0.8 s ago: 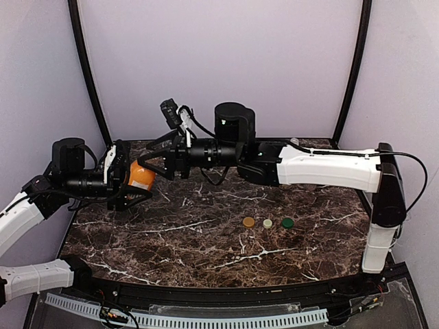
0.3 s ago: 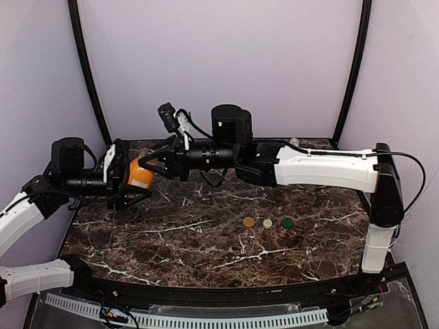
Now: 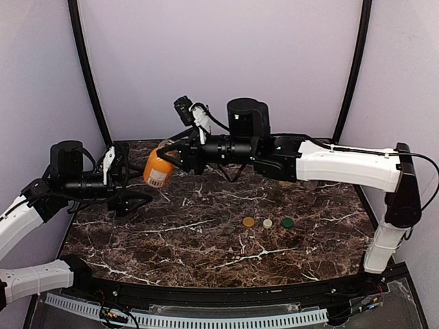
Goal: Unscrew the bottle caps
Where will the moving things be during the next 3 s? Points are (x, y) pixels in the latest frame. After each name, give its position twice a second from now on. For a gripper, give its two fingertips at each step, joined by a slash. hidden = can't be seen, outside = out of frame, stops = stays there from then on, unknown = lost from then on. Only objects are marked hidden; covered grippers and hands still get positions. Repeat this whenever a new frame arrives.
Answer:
orange juice bottle: (158, 165) (232, 170) (251, 174) (254, 176) stops
robot's left gripper: (144, 172)/(151, 198) (129, 185)/(143, 201) (117, 192)/(133, 201) (113, 190)/(130, 197) (113, 189)/(130, 197) (111, 188)/(129, 196) (105, 188)/(125, 195)
robot's right gripper: (160, 151)/(167, 143) (235, 158)/(244, 153) (245, 168)/(253, 163) (250, 167)/(258, 163) (244, 172)/(263, 163) (248, 122)/(272, 113) (340, 136)/(364, 139)

